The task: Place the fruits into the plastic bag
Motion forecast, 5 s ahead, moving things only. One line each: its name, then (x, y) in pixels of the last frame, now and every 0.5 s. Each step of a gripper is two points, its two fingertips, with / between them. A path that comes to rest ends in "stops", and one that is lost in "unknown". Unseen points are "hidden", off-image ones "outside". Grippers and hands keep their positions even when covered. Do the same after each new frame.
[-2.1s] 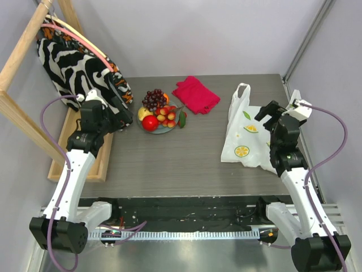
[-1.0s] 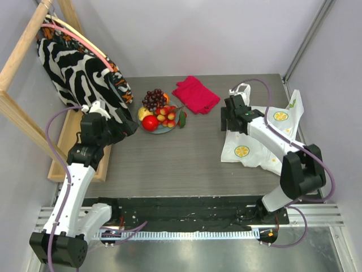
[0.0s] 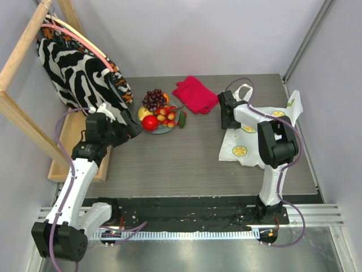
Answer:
white lemon-print plastic bag: (258, 133) (246, 130) (227, 137) (214, 143) (211, 141) (209, 133) (209, 136) (215, 144) (218, 149) (216, 130) (213, 105)
robot's left gripper: (127, 136)/(142, 128) (141, 132)/(156, 126) (166, 131)/(180, 124) (172, 130)/(186, 122) (183, 131)/(183, 131) (187, 119)/(187, 119) (185, 118)/(186, 118) (200, 127)/(200, 127) (202, 133)/(202, 133) (198, 127)/(206, 137) (155, 94)/(176, 103)
robot's right gripper: (228, 128)/(236, 128) (219, 126)/(219, 126) (198, 144)/(199, 144) (186, 152)/(186, 151) (182, 153)/(189, 147) (204, 109)/(218, 110) (203, 107)/(217, 111) (201, 104)/(214, 113) (201, 115)/(213, 125) (205, 116)/(205, 116) (216, 85)/(216, 85)

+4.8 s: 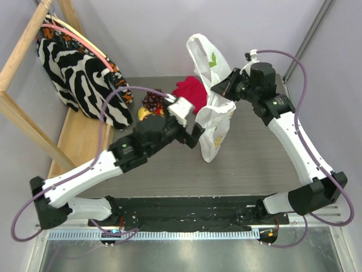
white lemon-print plastic bag: (213, 99) (213, 116) (214, 123) (214, 127) (214, 127) (213, 123) (212, 113) (214, 123) stops
robot's left gripper: (185, 112)/(204, 127) (149, 83)/(164, 84) (178, 100)/(190, 94) (199, 108)/(203, 105) (200, 105)/(200, 105) (186, 101)/(186, 101) (172, 106)/(172, 106) (179, 114)/(188, 110) (153, 107)/(171, 105) (142, 100)/(161, 100) (151, 88)/(165, 89)
robot's right gripper: (212, 89)/(213, 89) (211, 104)/(211, 104) (210, 112)/(210, 112) (208, 116)/(208, 116) (205, 114)/(210, 114) (222, 103)/(222, 103) (247, 83)/(247, 83) (242, 98)/(243, 98) (248, 97)/(248, 97) stops

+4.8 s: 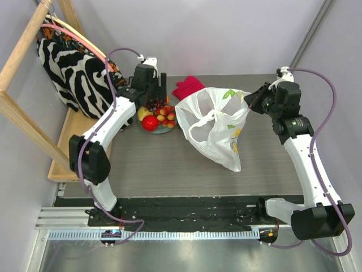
white lemon-print plastic bag: (214, 125) (213, 125) (213, 125) (213, 125) (213, 125) (213, 125) (213, 125) (214, 127) (226, 135) (235, 140) (235, 141)
dark red grape bunch: (154, 100) (155, 100) (155, 100) (155, 100) (155, 100) (158, 94) (163, 85) (183, 89) (205, 109) (215, 122) (225, 136)
robot's left gripper: (148, 91)/(164, 91) (154, 89)/(164, 89) (156, 89)/(164, 90) (157, 90)/(163, 90) (160, 90)/(160, 90) (160, 83)/(160, 83) (162, 72)/(162, 72) (178, 67)/(178, 67) (221, 101)/(221, 101) (224, 110)/(224, 110) (234, 126)/(234, 126)
robot's right gripper: (246, 98)/(246, 98) (244, 98)/(244, 98) (242, 98)/(242, 98) (241, 99)/(241, 99) (241, 98)/(242, 98) (241, 98)/(241, 98) (242, 98)/(242, 98) (241, 100)/(241, 100) (240, 103)/(240, 103) stops

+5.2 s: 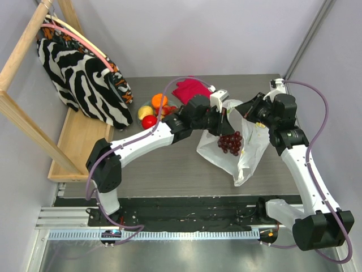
white lemon-print plastic bag: (234, 141) (225, 145) (228, 147) (227, 147) (226, 146) (221, 147) (222, 142) (222, 146) stops
dark red grape bunch: (230, 143) (221, 142) hidden hidden hidden hidden hidden (224, 151) hidden hidden hidden
robot's left gripper: (234, 131)/(234, 131) (221, 132)/(221, 132) (214, 133)/(227, 138) (196, 135)/(212, 144) (179, 122)/(196, 131) (191, 125)/(200, 131) (198, 127)/(198, 127) (195, 124)/(195, 124) (196, 122)/(196, 122) stops
robot's right gripper: (237, 107)/(237, 107) (220, 116)/(220, 116) (222, 117)/(222, 117) (217, 119)/(217, 119) (214, 121)/(214, 121) (208, 121)/(208, 121) (202, 102)/(208, 102) (215, 125)/(232, 124) (227, 158)/(245, 158) (217, 168)/(234, 168) (216, 168)/(227, 167)

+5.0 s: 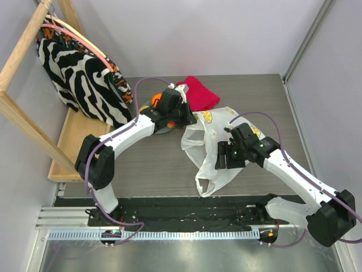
white lemon-print plastic bag: (220, 147) (219, 147) (219, 145) (212, 121) (207, 116) (209, 125) (210, 126) (219, 112) (224, 114) (225, 119) (223, 123)
dark red grape bunch: hidden hidden hidden hidden hidden (191, 138) (191, 138) (209, 133) (222, 136) (222, 139) (224, 140)
robot's left gripper: (196, 121)/(196, 121) (195, 122)/(195, 122) (194, 121)/(194, 121) (192, 104)/(192, 104) (191, 102)/(191, 102) (175, 115)/(190, 115) (173, 139)/(187, 141) (200, 126)/(200, 126) (199, 104)/(199, 104) (197, 115)/(200, 114) (173, 103)/(189, 104)
robot's right gripper: (216, 168)/(227, 167) (209, 168)/(224, 166) (216, 167)/(216, 167) (234, 110)/(234, 110) (249, 127)/(249, 127) (243, 125)/(243, 125) (240, 124)/(240, 124) (246, 118)/(246, 118) (258, 114)/(258, 114) (257, 123)/(258, 123) (259, 120)/(259, 121)

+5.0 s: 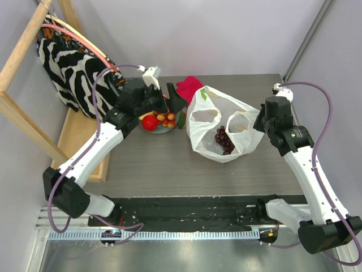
robot's left gripper: (171, 101)/(187, 102) (138, 105)/(155, 101) (154, 104)/(168, 105) (156, 109)/(168, 111) (158, 111)/(167, 112) (161, 111)/(167, 112) (163, 113)/(170, 113) (166, 108)/(172, 107) (168, 94)/(168, 94) (161, 106)/(172, 105) (161, 108)/(172, 107)
robot's right gripper: (259, 120)/(259, 120) (258, 118)/(258, 118) (256, 117)/(256, 117) (254, 116)/(255, 117) (254, 117)/(254, 117) stops

